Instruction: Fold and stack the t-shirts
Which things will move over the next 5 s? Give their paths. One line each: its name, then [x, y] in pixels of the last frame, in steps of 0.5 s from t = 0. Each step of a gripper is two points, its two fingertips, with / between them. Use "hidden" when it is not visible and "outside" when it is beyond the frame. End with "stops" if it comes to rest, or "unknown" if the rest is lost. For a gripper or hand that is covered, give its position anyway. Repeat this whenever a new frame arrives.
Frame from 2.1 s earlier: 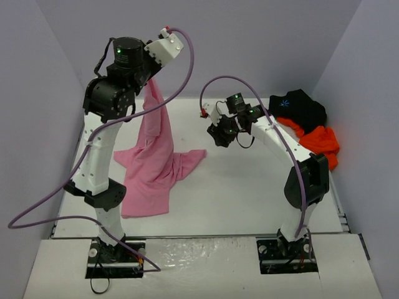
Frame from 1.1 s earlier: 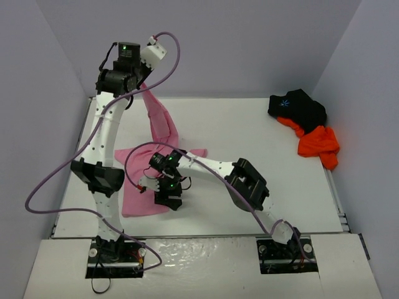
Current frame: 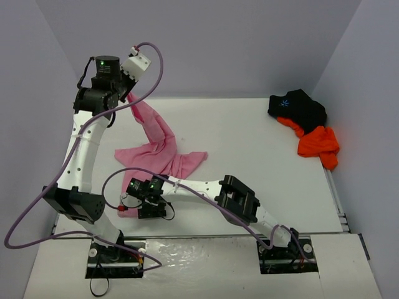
pink t-shirt: [154, 161] [154, 160] [163, 143] [185, 135] [212, 131] [227, 126] [190, 132] [161, 143] [158, 143] [157, 143] [165, 140]
robot's left gripper: [120, 85]/[121, 86] [120, 88]/[121, 89] [100, 84]/[102, 85] [77, 73]/[79, 73] [93, 59]/[96, 61] [151, 87]/[153, 88] [110, 88]/[111, 89] [115, 91]/[117, 92] [115, 91]/[117, 93] [115, 95]/[116, 96] [112, 95]/[114, 96]
robot's right gripper: [161, 212]/[159, 198] [158, 208]/[158, 207] [203, 129]/[203, 128] [270, 70]/[271, 70] [313, 74]/[315, 73] [303, 54]/[305, 54] [208, 90]/[213, 85] [205, 109]/[217, 94] [179, 128]/[193, 112] [177, 166]/[185, 153] [172, 174]/[176, 166]

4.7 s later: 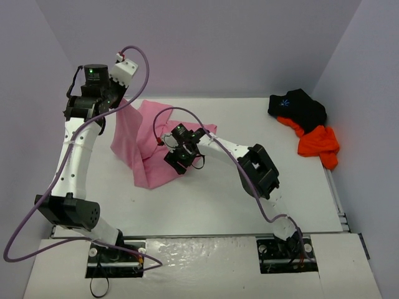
pink t-shirt: [157, 143] [168, 138] [179, 132] [191, 127] [192, 125] [192, 125] [191, 124] [190, 122] [189, 121] [188, 118] [186, 119]
robot's left gripper: [115, 94]/[116, 95] [113, 94]/[115, 95] [121, 95]/[123, 97] [136, 97]/[137, 99] [134, 93]/[136, 94] [133, 93]/[135, 94] [127, 90]/[129, 92] [127, 92]/[128, 93] [125, 89]/[127, 90] [122, 87]/[124, 88] [119, 85]/[121, 86]
robot's right gripper: [179, 174]/[185, 164] [178, 167]/[183, 159] [238, 135]/[249, 126] [201, 122]/[212, 110] [201, 151]/[210, 140] [185, 153]/[193, 142] [192, 155]/[198, 145] [201, 148]/[206, 139] [217, 138]/[223, 130] [229, 133]/[236, 126] [238, 137]/[244, 130]

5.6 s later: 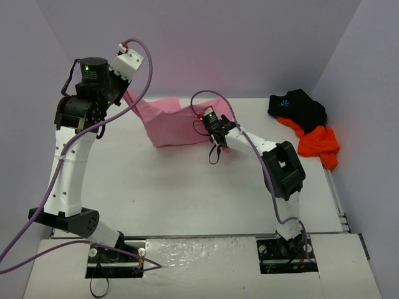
pink t-shirt: [183, 122] [183, 124] [183, 126] [184, 128] [184, 128] [185, 129] [183, 121] [186, 107] [192, 119] [199, 149] [203, 154]
robot's left gripper: [115, 84]/[117, 85] [114, 84]/[116, 85] [115, 83]/[117, 85] [114, 83]/[116, 84] [113, 82]/[115, 83] [114, 81]/[116, 83] [107, 78]/[109, 80] [51, 64]/[54, 65] [23, 59]/[28, 60] [121, 61]/[122, 63] [140, 98]/[141, 99]
robot's right gripper: [231, 137]/[237, 132] [235, 140]/[237, 138] [238, 139]/[241, 136] [239, 144]/[242, 141] [240, 143]/[244, 140] [241, 145]/[242, 144] [271, 110]/[272, 109] [308, 59]/[309, 59] [338, 48]/[340, 47] [258, 93]/[259, 92] [263, 107]/[263, 106]

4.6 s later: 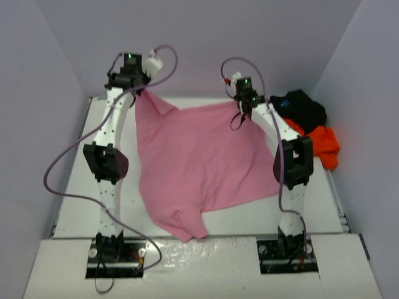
robot's left gripper: [136, 86]/[137, 87] [140, 94]/[141, 95] [142, 104]/[143, 105] [140, 105]/[141, 106] [141, 107]/[142, 109] [139, 106]/[149, 117] [141, 94]/[147, 101] [158, 107]/[159, 108] [162, 104]/[163, 105] [167, 108]/[167, 109] [166, 122]/[169, 124]
robot's right gripper: [258, 102]/[258, 101] [262, 106]/[263, 105] [264, 123]/[264, 123] [270, 110]/[271, 109] [271, 120]/[271, 119] [267, 143]/[272, 132] [269, 127]/[270, 126] [267, 125]/[267, 124] [264, 128]/[264, 128] [268, 126]/[268, 125] [267, 131]/[276, 123]

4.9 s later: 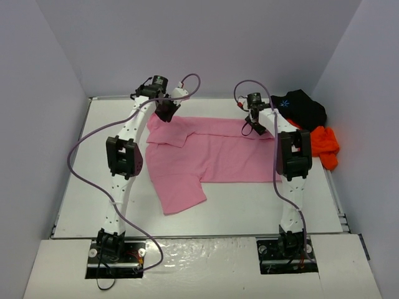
robot's left gripper: [169, 120]/[170, 122] [159, 118]/[165, 124] [158, 123]/[166, 133] [158, 137]/[164, 146] [157, 132]/[162, 141] [148, 136]/[152, 145] [144, 135]/[148, 144] [149, 139]/[150, 140] stops
robot's right gripper: [267, 131]/[274, 124] [270, 138]/[279, 129] [268, 141]/[275, 133] [270, 137]/[277, 129] [271, 136]/[278, 128] [271, 136]/[278, 127] [269, 135]/[276, 126] [269, 135]/[276, 126] [269, 135]/[275, 126] [270, 142]/[277, 132] [272, 141]/[274, 137]

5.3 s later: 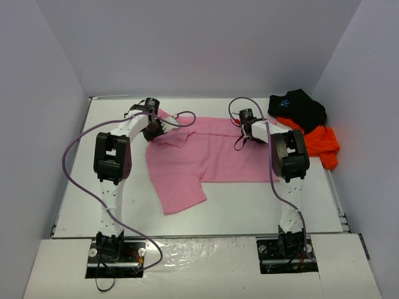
pink t-shirt: [204, 156] [204, 155] [205, 155] [207, 156] [210, 156] [214, 155] [215, 158] [214, 161] stops
robot's left gripper: [151, 139]/[151, 140] [150, 138]/[151, 139] [149, 128]/[149, 129] [147, 125]/[148, 126] [147, 118]/[147, 119] [145, 108]/[146, 110] [148, 111]/[148, 112] [154, 123]/[157, 133] [148, 124]/[151, 133] [161, 132]/[161, 133] [169, 155]/[169, 157]
robot's right gripper: [272, 139]/[272, 138] [274, 134]/[274, 134] [277, 127]/[277, 127] [280, 130]/[280, 129] [281, 128]/[282, 127] [291, 112]/[292, 111] [293, 122]/[293, 121] [284, 148]/[288, 139] [282, 142]/[287, 135] [275, 155]/[278, 150] [276, 165]/[279, 159]

